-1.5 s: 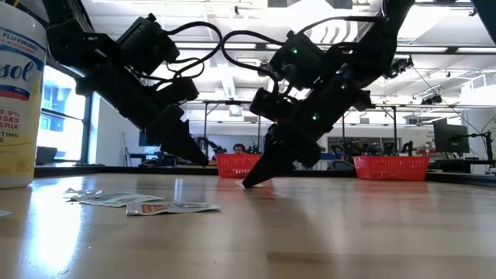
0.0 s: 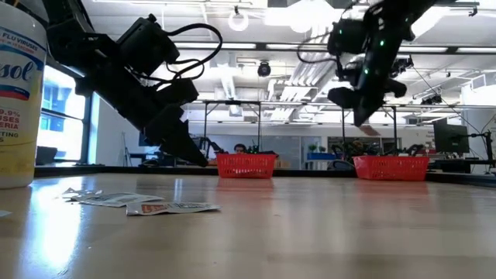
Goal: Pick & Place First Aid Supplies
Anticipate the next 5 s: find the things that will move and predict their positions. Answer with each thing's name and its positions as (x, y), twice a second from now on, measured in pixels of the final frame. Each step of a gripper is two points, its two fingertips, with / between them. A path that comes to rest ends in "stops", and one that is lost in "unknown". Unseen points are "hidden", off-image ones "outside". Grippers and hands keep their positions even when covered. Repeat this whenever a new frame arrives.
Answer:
long white and orange sachet: (173, 208) (173, 208) (173, 208) (173, 208) (171, 207) (170, 206) (176, 179) (205, 170) (286, 123) (359, 111) (378, 140)
robot's left gripper: (203, 163)/(206, 164) (213, 152)/(211, 151) (211, 129)/(211, 126) (178, 71)/(172, 62) (174, 69)/(169, 61) stops
robot's right gripper: (358, 126)/(358, 126) (374, 158)/(376, 158) (325, 134)/(331, 133) (230, 105)/(232, 111) (205, 183)/(198, 180) (218, 208)/(208, 201) (217, 236)/(214, 229) (211, 214)/(211, 214) (282, 135)/(282, 135) (392, 110)/(392, 110) (386, 146)/(386, 146)

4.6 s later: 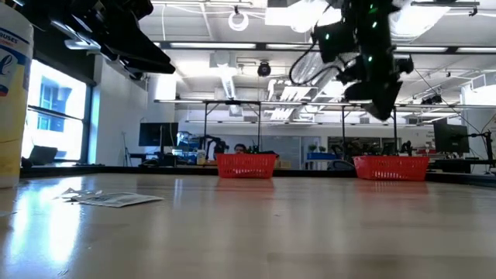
long white and orange sachet: (372, 111) (379, 147) hidden hidden hidden hidden hidden hidden hidden hidden hidden
white printed wipe packet: (121, 200) (121, 200) (121, 200) (121, 200) (121, 200) (121, 200) (119, 200) (117, 198) (134, 197) (173, 197) (204, 197)
robot's right gripper: (390, 118)/(390, 118) (386, 151)/(386, 151) (385, 159)/(390, 156) (310, 117)/(313, 117) (180, 117)/(181, 121) (116, 189)/(123, 184) (114, 191)/(121, 184) (137, 244)/(142, 237) (149, 214)/(149, 214) (190, 149)/(190, 149) (166, 201)/(172, 195)

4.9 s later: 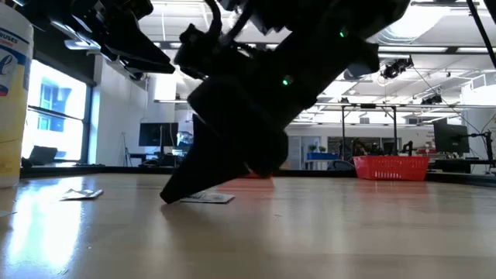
white printed wipe packet: (205, 198) (202, 194) (226, 146) (255, 119) (247, 144) hidden hidden hidden hidden hidden hidden
robot's left gripper: (174, 70)/(169, 61) (174, 70)/(169, 61) (174, 69)/(169, 61) (174, 69)/(169, 61) (174, 69)/(169, 61) (178, 62)/(175, 51) (164, 102)/(163, 96) (110, 140)/(92, 134) (80, 177)/(44, 178) (99, 183)/(67, 188) (91, 187)/(59, 191)
robot's right gripper: (166, 198)/(173, 191) (189, 226)/(191, 224) (204, 158)/(204, 158) (248, 116)/(248, 116) (241, 144)/(241, 144) (241, 130)/(243, 131) (260, 83)/(259, 83) (301, 85)/(299, 88) (304, 72)/(303, 76) (305, 63)/(303, 69) (304, 63)/(303, 68)

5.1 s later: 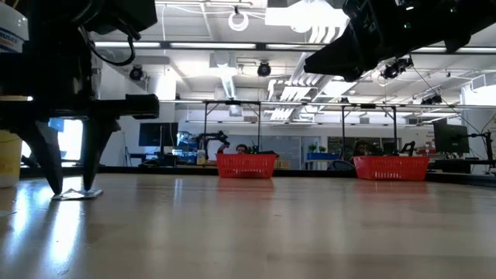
shiny white foil packet: (77, 195) (75, 194) (94, 189) (119, 182) (143, 176) (173, 139) (199, 120) (184, 188) stops
robot's left gripper: (87, 190)/(60, 193) (71, 198)/(70, 199) (89, 190)/(89, 190) (117, 166)/(117, 166) (122, 160)/(122, 160) (154, 114)/(154, 114) (193, 77)/(193, 77) (190, 91)/(190, 91) (209, 138)/(199, 135) (213, 178)/(201, 179) (211, 188)/(204, 190)
robot's right gripper: (304, 63)/(303, 68) (304, 62)/(303, 68) (305, 61)/(303, 66) (305, 61)/(303, 66) (302, 65)/(300, 69) (279, 79)/(275, 83) (224, 98)/(224, 93) (224, 102)/(225, 96) (273, 127)/(273, 121) stops

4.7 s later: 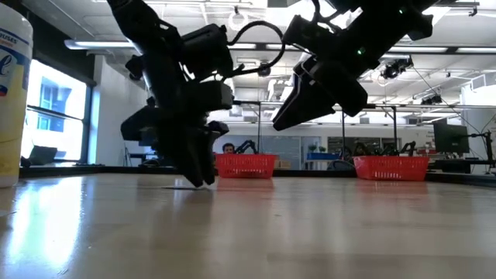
shiny white foil packet: (184, 188) (188, 187) (191, 187) (198, 187) (199, 187) (202, 186) (201, 181) (201, 181) (203, 186) stops
robot's left gripper: (210, 182)/(200, 184) (205, 194)/(203, 195) (208, 189)/(208, 189) (222, 168)/(217, 168) (223, 188)/(217, 189) (220, 193)/(216, 194) (215, 186)/(215, 186) (216, 149)/(216, 149) (210, 158)/(209, 158) (192, 179)/(190, 180) (188, 191)/(186, 192)
robot's right gripper: (274, 128)/(274, 124) (275, 129)/(274, 125) (275, 129)/(274, 125) (274, 128)/(273, 124) (275, 130)/(274, 126) (275, 130)/(274, 126) (274, 129)/(273, 125) (265, 128)/(267, 126) (251, 146)/(253, 143) (236, 179)/(232, 171) (228, 197)/(224, 191)

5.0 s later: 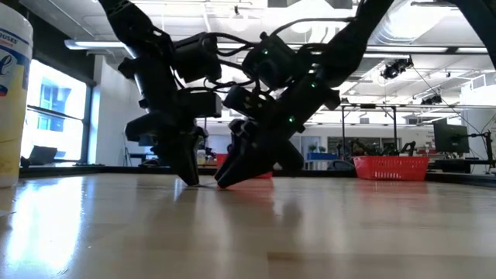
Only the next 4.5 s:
shiny white foil packet: (203, 186) (208, 186) (229, 185) (303, 159) (373, 136) hidden hidden hidden hidden hidden
robot's left gripper: (188, 191)/(186, 192) (194, 192)/(192, 193) (184, 158)/(181, 159) (186, 152)/(184, 152) (188, 151)/(187, 151) (187, 151)/(186, 151) (191, 88)/(188, 85) (106, 30)/(98, 23) (18, 77)/outside outside
robot's right gripper: (228, 197)/(224, 191) (235, 202)/(234, 199) (243, 187)/(243, 187) (333, 119)/(333, 119) (373, 133)/(373, 133) (376, 162)/(378, 161) (350, 127)/(356, 126) (295, 95)/(297, 101) (301, 59)/(299, 67) (317, 43)/(314, 54)

